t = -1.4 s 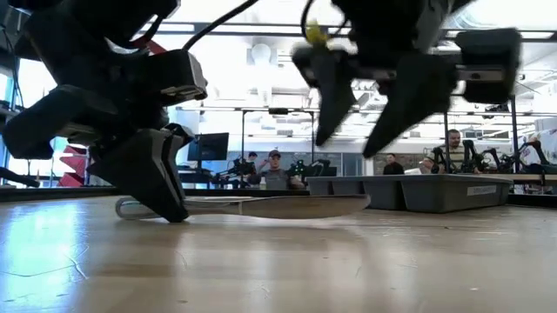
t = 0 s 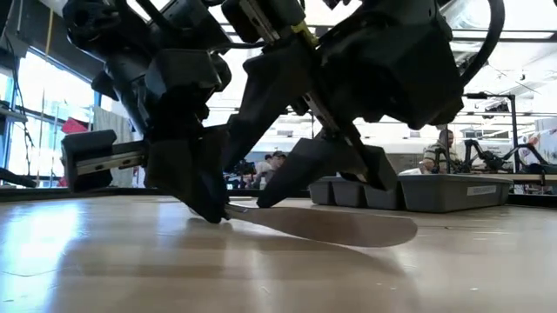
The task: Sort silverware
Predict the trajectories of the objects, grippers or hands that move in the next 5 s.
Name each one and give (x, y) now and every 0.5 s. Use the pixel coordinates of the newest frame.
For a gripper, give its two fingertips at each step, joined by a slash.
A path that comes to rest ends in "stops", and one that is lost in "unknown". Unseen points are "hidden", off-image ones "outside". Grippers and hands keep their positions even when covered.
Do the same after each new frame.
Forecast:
silver table knife: (303, 222) (305, 219) (308, 216) (317, 225) (264, 84) (361, 106) hidden hidden hidden hidden hidden
robot's left gripper: (223, 229)/(223, 229) (224, 227)/(224, 227) (222, 229)/(222, 229) (242, 199)/(231, 203) (225, 86)/(218, 86) (184, 110)/(177, 104) (186, 147)/(178, 146) (187, 147)/(180, 146) (191, 148)/(186, 146) (196, 129)/(202, 130) (186, 180)/(189, 182)
robot's right gripper: (258, 206)/(226, 175) (275, 221)/(245, 199) (268, 235)/(242, 217) (270, 238)/(268, 237) (233, 104)/(232, 104) (393, 118)/(393, 118) (429, 183)/(429, 183) (423, 190)/(422, 190) (425, 171)/(408, 166) (342, 105)/(334, 109) (306, 34)/(303, 45)

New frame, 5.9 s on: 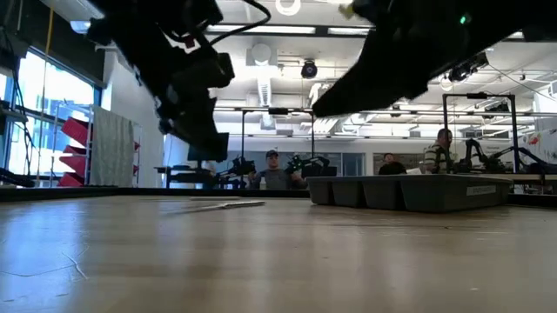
silver table knife: (218, 207) (246, 207) (274, 208) (288, 208) (278, 210) (272, 210) (272, 210) (272, 210) (265, 211) (257, 212) (249, 211)
robot's left gripper: (224, 160)/(224, 160) (193, 215)/(193, 215) (247, 224)/(247, 224) (246, 221)/(246, 221) (245, 222)/(245, 222) (244, 222)/(244, 222) (244, 222)/(244, 222) (244, 222)/(244, 222) (244, 223)/(244, 223) (248, 225)/(248, 225) (256, 221)/(256, 221)
robot's right gripper: (312, 110)/(312, 113) (298, 154)/(303, 164) (311, 184)/(324, 196) (303, 187)/(317, 195) (293, 200)/(307, 210) (311, 209)/(324, 219) (339, 221)/(347, 218) (328, 169)/(335, 167) (288, 204)/(301, 212) (253, 202)/(270, 219) (251, 200)/(265, 217)

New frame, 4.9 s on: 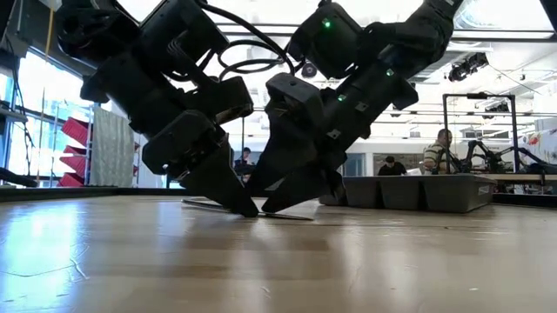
silver table knife: (247, 211) (256, 211) (270, 212) (294, 213) (305, 212) (301, 212) (305, 213) (281, 212) (266, 211) (265, 212) (250, 214)
robot's left gripper: (256, 222)/(256, 222) (265, 212)/(265, 212) (256, 222)/(256, 222) (247, 227)/(247, 227) (229, 223)/(229, 223) (229, 223)/(229, 223) (237, 219)/(237, 219) (264, 198)/(264, 198) (245, 179)/(245, 179) (247, 219)/(247, 219) (237, 228)/(237, 228)
robot's right gripper: (248, 197)/(263, 215) (266, 214)/(276, 224) (262, 208)/(273, 222) (255, 197)/(269, 217) (281, 188)/(295, 203) (275, 181)/(286, 200) (324, 184)/(337, 192) (284, 199)/(299, 207) (288, 199)/(303, 206) (264, 201)/(280, 210) (282, 203)/(294, 212)

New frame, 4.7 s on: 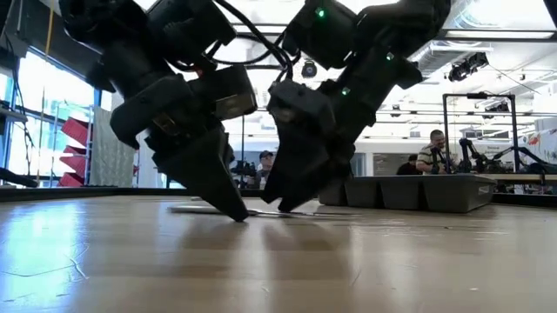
silver table knife: (259, 212) (244, 216) (265, 216) (280, 216) (268, 212) (258, 210) (258, 210) (267, 211) (305, 216) (325, 219) (343, 205)
robot's left gripper: (243, 223)/(243, 223) (228, 233)/(228, 233) (241, 229)/(241, 229) (263, 235)/(263, 235) (270, 211)/(270, 211) (242, 159)/(241, 158) (189, 216)/(177, 222) (191, 221)/(190, 221) (204, 234)/(204, 234) (221, 227)/(221, 227) (239, 217)/(234, 220)
robot's right gripper: (264, 199)/(279, 210) (286, 203)/(299, 212) (283, 213)/(295, 233) (263, 227)/(279, 247) (282, 247)/(284, 250) (288, 251)/(288, 251) (288, 251)/(288, 251) (292, 210)/(284, 212) (323, 174)/(277, 137) (292, 221)/(264, 203) (288, 243)/(280, 240)

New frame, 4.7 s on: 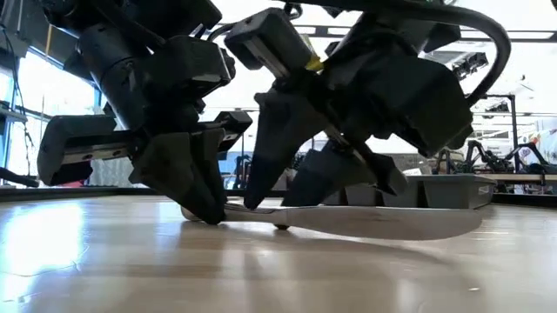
silver table knife: (329, 219) (353, 196) (377, 173) (400, 150) hidden hidden hidden hidden hidden hidden hidden
silver table knife: (195, 199) (195, 199) (195, 199) (195, 199) (195, 199) (195, 199) (195, 199) (195, 199) (195, 199) (195, 206) (195, 216)
robot's left gripper: (224, 226)/(224, 226) (241, 183)/(233, 190) (222, 70)/(221, 75) (219, 79)/(218, 83) (219, 79)/(217, 84) (200, 115)/(199, 119) (196, 122)/(196, 125) (193, 156)/(196, 159) (175, 189)/(175, 190) (178, 204)/(178, 204) (171, 178)/(171, 178)
robot's right gripper: (277, 227)/(251, 210) (283, 238)/(281, 236) (299, 104)/(298, 104) (412, 147)/(412, 147) (437, 177)/(435, 177) (439, 174)/(422, 171) (427, 179)/(420, 177) (361, 129)/(358, 128) (330, 62)/(329, 63) (328, 30)/(328, 32) (319, 97)/(319, 100)

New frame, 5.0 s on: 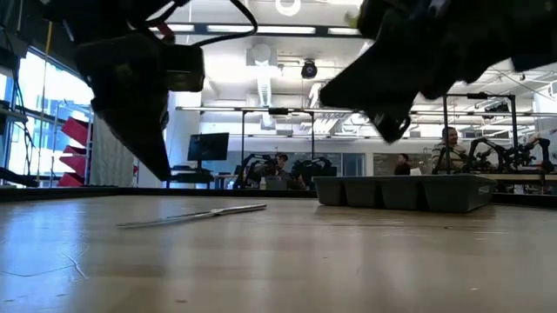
silver table knife: (195, 216) (205, 222) (216, 227) (233, 230) (251, 226) (245, 223) (265, 218) (277, 216) (264, 214) (254, 213) (252, 213)
robot's left gripper: (171, 178)/(171, 178) (210, 229)/(210, 229) (221, 219)/(221, 219) (246, 194)/(246, 194) (232, 239)/(232, 239) (241, 239)/(241, 239) (258, 258)/(258, 258) (262, 219)/(262, 219) (207, 189)/(205, 187) (175, 237)/(169, 239) (164, 241)/(163, 241)
robot's right gripper: (319, 97)/(319, 100) (258, 210)/(273, 221) (247, 210)/(271, 229) (244, 219)/(268, 236) (232, 208)/(257, 230) (263, 213)/(284, 232) (245, 240)/(264, 260) (291, 274)/(293, 274) (295, 269)/(295, 269) (289, 265)/(289, 265) (348, 187)/(320, 175)

